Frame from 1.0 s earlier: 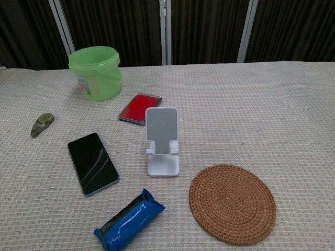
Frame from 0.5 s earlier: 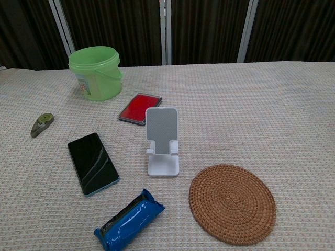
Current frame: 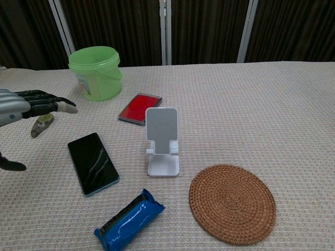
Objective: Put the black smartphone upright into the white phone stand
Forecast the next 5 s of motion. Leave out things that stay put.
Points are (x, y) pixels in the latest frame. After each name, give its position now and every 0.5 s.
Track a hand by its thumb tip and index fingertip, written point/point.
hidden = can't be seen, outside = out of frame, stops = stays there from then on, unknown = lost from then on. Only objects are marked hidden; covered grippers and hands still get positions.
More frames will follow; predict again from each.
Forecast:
black smartphone: (93, 164) (93, 164) (94, 163) (88, 140) (120, 83) (147, 89) (161, 103) (159, 94) (162, 101) (163, 110) (163, 113)
five-fingered robot hand: (25, 168)/(77, 111) (71, 180)/(122, 148) (78, 182)/(120, 154) (77, 162)/(113, 138) (104, 104)/(146, 88) (129, 109)/(171, 110) (141, 125)/(182, 131) (142, 116)/(181, 123) (145, 124)/(185, 131) (144, 132)/(191, 140) (140, 131)/(206, 136)

